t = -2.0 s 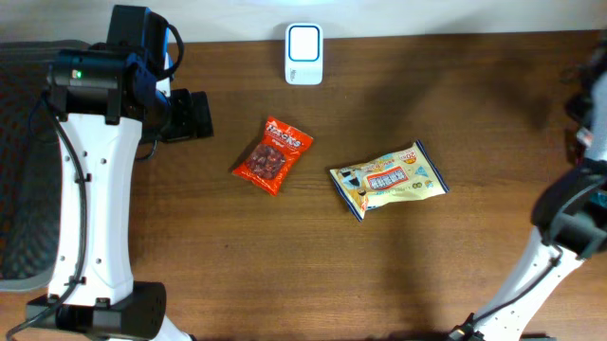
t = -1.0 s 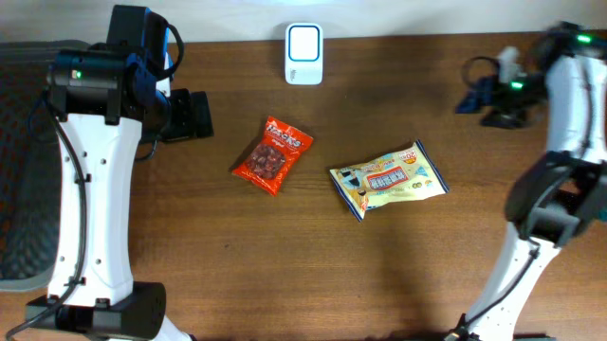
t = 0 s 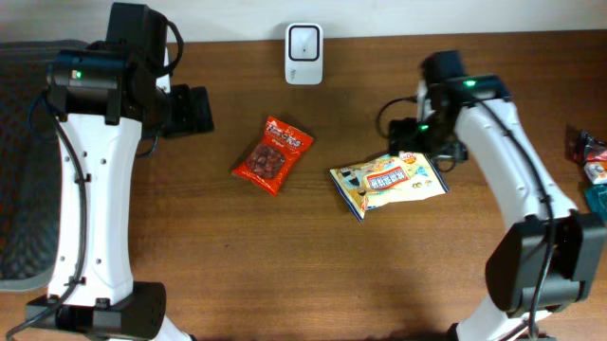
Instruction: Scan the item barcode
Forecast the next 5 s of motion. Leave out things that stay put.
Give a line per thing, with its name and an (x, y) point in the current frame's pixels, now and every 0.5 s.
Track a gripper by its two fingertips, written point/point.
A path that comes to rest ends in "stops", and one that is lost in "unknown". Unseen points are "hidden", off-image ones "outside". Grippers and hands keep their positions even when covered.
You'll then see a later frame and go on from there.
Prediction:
red Hacks candy packet: (273, 154) (273, 154) (273, 154) (273, 154) (270, 154) (268, 154) (264, 155) (259, 155) stops
yellow snack bag: (389, 180) (389, 180) (389, 181) (384, 187) (356, 184) (339, 181) (356, 169) (422, 163) (398, 178) (387, 182) (385, 183)
robot's left gripper: (146, 132)/(204, 121) (273, 127)/(275, 127) (364, 172)/(364, 172) (334, 154)/(334, 154) (350, 197)/(350, 197) (268, 148)/(291, 147) (235, 155)/(278, 150) (235, 154)/(278, 149) (234, 154)/(277, 150) (298, 152)/(298, 152) (368, 175)/(368, 175)
robot's right gripper: (392, 150)/(436, 154) (424, 145)/(438, 150) (412, 171)/(412, 171) (417, 194)/(417, 194) (413, 195)/(413, 195) (380, 170)/(411, 185) (361, 180)/(361, 180) (466, 126)/(467, 126) (361, 158)/(380, 156) (413, 160)/(413, 160) (421, 181)/(421, 181)

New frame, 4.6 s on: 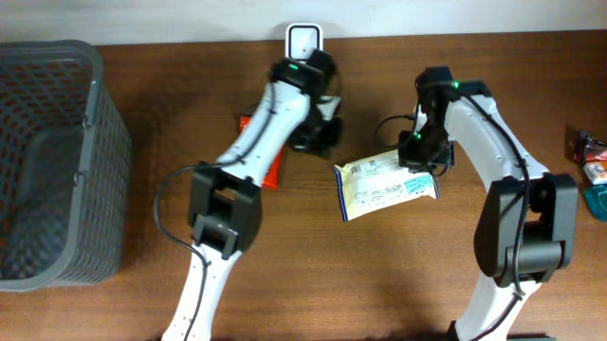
yellow snack bag: (387, 183) (385, 183) (383, 183) (384, 183) (382, 178) (378, 167) (374, 156) (358, 164) (341, 171) (325, 179) (336, 173)
robot's left gripper: (329, 155)/(329, 155) (359, 178)/(359, 178) (272, 138)/(298, 133) (338, 181)/(353, 180) (308, 160)/(308, 160) (243, 140)/(271, 133) (233, 141)/(273, 130) (241, 140)/(272, 132) (245, 141)/(277, 134) (223, 139)/(264, 128) (213, 136)/(254, 125)
robot's right gripper: (410, 169)/(410, 169) (419, 183)/(420, 183) (416, 161)/(446, 167) (420, 160)/(451, 167) (411, 170)/(411, 170) (450, 112)/(450, 112) (335, 144)/(358, 141) (358, 153)/(373, 155) (310, 160)/(344, 164) (306, 164)/(332, 195) (323, 169)/(325, 171)

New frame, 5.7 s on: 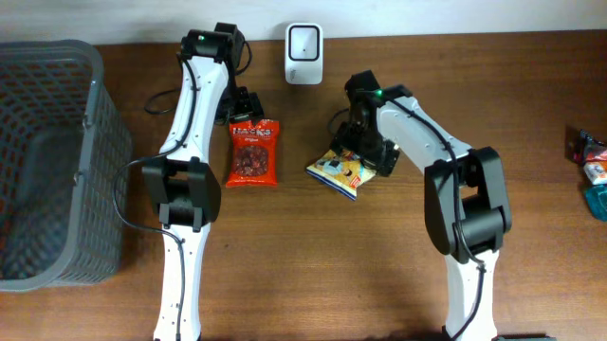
red Hacks candy packet: (252, 153) (252, 153) (252, 153) (252, 153) (252, 153) (252, 153) (252, 153) (247, 157) (249, 151) (325, 134) (322, 141)
yellow snack bag: (351, 166) (330, 121) (310, 77) (298, 66) (425, 91) (530, 127) (564, 167) (580, 173) stops
robot's left gripper: (213, 136)/(254, 125) (213, 136)/(254, 125) (213, 135)/(254, 124) (213, 135)/(254, 124) (213, 135)/(254, 124) (214, 135)/(254, 124) (214, 135)/(254, 124) (257, 163)/(295, 164) (258, 164)/(258, 164) (329, 136)/(329, 136) (370, 143)/(370, 143)
robot's right gripper: (341, 154)/(376, 172) (337, 99)/(339, 100) (309, 54)/(312, 55) (299, 75)/(302, 76) (418, 47)/(419, 47) (576, 119)/(603, 154) (500, 133)/(529, 168) (456, 120)/(502, 143) (424, 142)/(467, 159) stops

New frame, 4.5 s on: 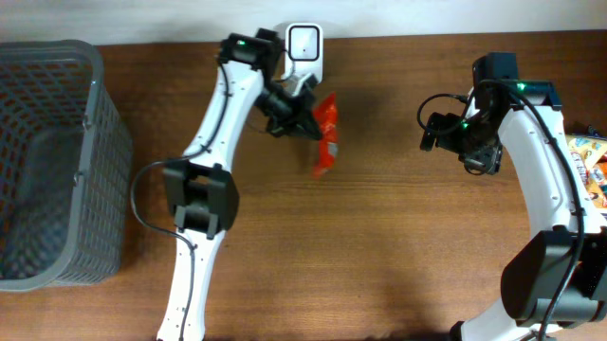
red Hacks candy packet: (325, 134) (322, 141) (322, 141) (329, 142) (321, 145) (309, 148) (298, 151) (298, 151) (298, 151) (301, 152) (306, 154)
robot's left gripper: (329, 136)/(329, 136) (370, 143)/(370, 143) (273, 141)/(306, 134) (322, 152)/(322, 152) (225, 114)/(225, 114) (295, 154)/(295, 154) (275, 101)/(295, 100) (256, 125)/(274, 123) (243, 130)/(287, 127) (242, 135)/(286, 133) (271, 142)/(277, 142)

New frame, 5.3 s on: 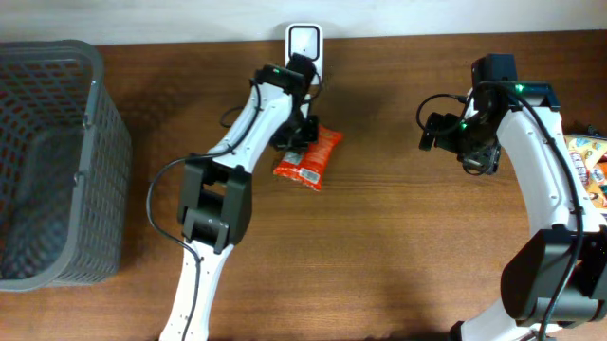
red Hacks candy packet: (308, 155) (308, 153) (307, 151) (331, 142) (353, 143) (367, 150) (354, 153) (349, 152) (346, 152) (347, 152) (341, 150)
robot's left gripper: (303, 152)/(306, 151) (306, 149)/(348, 152) (314, 154)/(323, 157) (338, 129)/(338, 129) (320, 143)/(320, 143) (367, 142)/(367, 142) (340, 149)/(347, 148) (291, 101)/(305, 100) (329, 126)/(329, 126) (332, 147)/(332, 147) (359, 150)/(359, 150)

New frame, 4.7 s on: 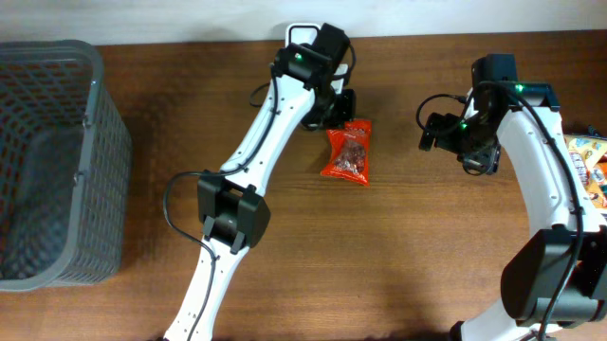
red Hacks candy packet: (347, 152) (337, 149) (333, 148) (333, 148) (333, 148) (333, 148) (329, 145) (321, 138) (313, 109) (304, 34) (311, 78)
robot's left gripper: (345, 125)/(345, 125) (341, 151)/(341, 151) (328, 151)/(328, 151) (207, 86)/(253, 73) (193, 86)/(239, 71) stops
robot's right gripper: (421, 145)/(462, 162) (421, 145)/(462, 162) (421, 145)/(463, 162) (421, 144)/(462, 162) (352, 126)/(391, 134) (319, 149)/(353, 153) (328, 135)/(341, 136) (306, 140)/(340, 142) (314, 115)/(322, 116) (307, 17)/(315, 19) (313, 20)/(327, 21)

